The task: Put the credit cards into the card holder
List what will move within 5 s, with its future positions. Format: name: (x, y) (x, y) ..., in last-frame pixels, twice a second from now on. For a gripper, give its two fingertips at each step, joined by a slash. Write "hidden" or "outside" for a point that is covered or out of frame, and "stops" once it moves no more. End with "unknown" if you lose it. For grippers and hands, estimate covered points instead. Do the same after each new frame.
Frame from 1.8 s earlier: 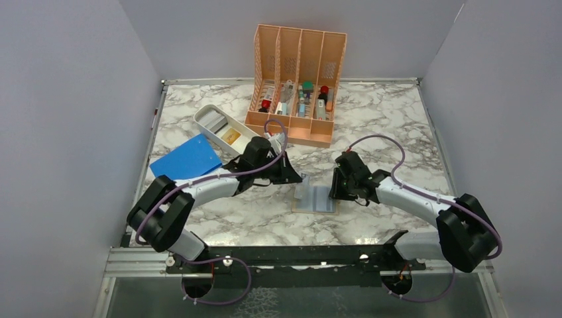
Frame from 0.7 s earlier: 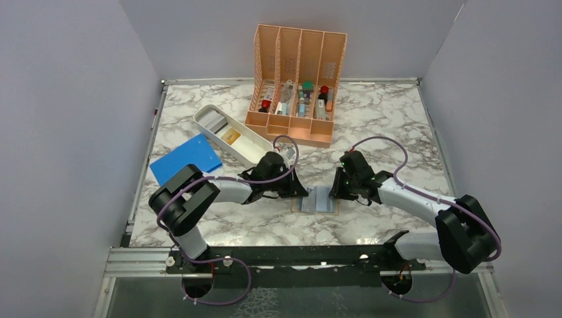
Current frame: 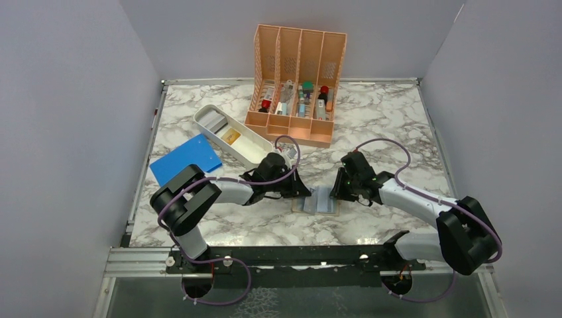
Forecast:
silver credit card: (311, 200) (313, 200) (314, 200) (316, 200) (318, 202) (320, 203) (321, 203) (324, 204) (325, 204) (328, 206) (329, 207)
robot's left gripper: (311, 194)/(311, 194) (313, 194)/(313, 194) (314, 194)/(314, 194) (314, 192)/(314, 192) (317, 195)/(318, 195) (316, 195)/(317, 195) (316, 193)/(316, 193) (320, 194)/(321, 193) (317, 195)/(322, 194) (323, 194)/(328, 193) (325, 195)/(331, 195)

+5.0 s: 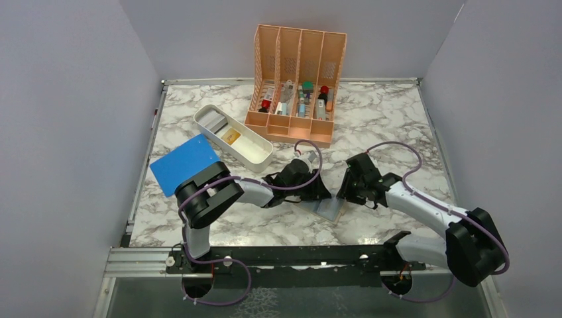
tan card holder: (321, 205) (325, 207) (317, 207) (309, 207) (310, 207) (310, 209) (306, 211) (300, 208) (289, 206) (282, 204) (280, 204)
silver credit card: (329, 207) (332, 211) (326, 209) (320, 207) (321, 207) (317, 209) (312, 211) (303, 210) (292, 208) (285, 206) (283, 206)
robot's left gripper: (325, 195)/(330, 195) (328, 196)/(334, 197) (312, 191)/(319, 192) (287, 191)/(298, 192) (282, 200)/(296, 202) (293, 204)/(304, 203) (293, 200)/(301, 200) (290, 199)/(290, 199) (276, 195)/(276, 195) (270, 193)/(270, 193) (270, 193)/(270, 193)
robot's right gripper: (338, 195)/(347, 198) (341, 200)/(349, 204) (329, 199)/(337, 202) (326, 186)/(332, 187) (331, 204)/(339, 205) (323, 209)/(331, 211) (318, 210)/(325, 212) (312, 215)/(320, 214) (308, 211)/(313, 209) (296, 211)/(301, 207) (292, 208)/(295, 205)

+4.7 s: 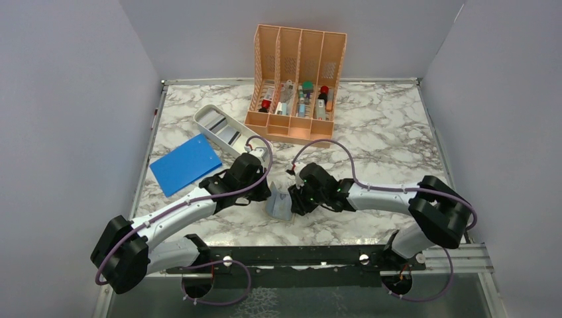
robot's left gripper: (270, 193)/(270, 193) (270, 194)/(270, 194) (267, 195)/(267, 195) (266, 195)/(266, 195) (280, 198)/(282, 198) (288, 200)/(293, 201) (288, 203)/(293, 203) (286, 204)/(287, 204) stops

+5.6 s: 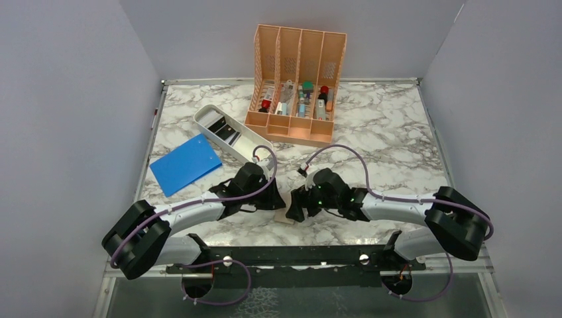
robot's right gripper: (286, 215)/(299, 206) (284, 221)/(295, 210) (288, 227)/(296, 216) (291, 231)/(299, 220) (300, 214)/(309, 214) (308, 221)/(310, 221) (303, 218)/(305, 218) (302, 217)/(304, 217) (298, 214)/(300, 214) (297, 215)/(298, 214) (294, 211)/(296, 211)

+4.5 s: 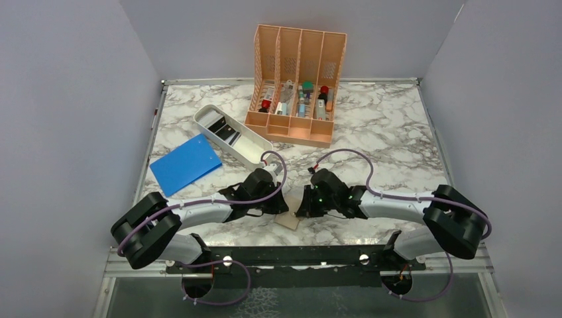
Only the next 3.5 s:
robot's left gripper: (287, 208)/(288, 209) (287, 208)/(288, 209) (287, 208)/(288, 209) (286, 209)/(288, 209) (286, 209)/(287, 209) (278, 193)/(287, 194) (257, 150)/(280, 159) (247, 156)/(270, 165)
robot's right gripper: (297, 214)/(298, 214) (294, 211)/(296, 211) (294, 211)/(295, 211) (293, 212)/(294, 212) (294, 213)/(295, 213) (301, 200)/(307, 200) (317, 176)/(341, 177) (323, 175)/(347, 176)

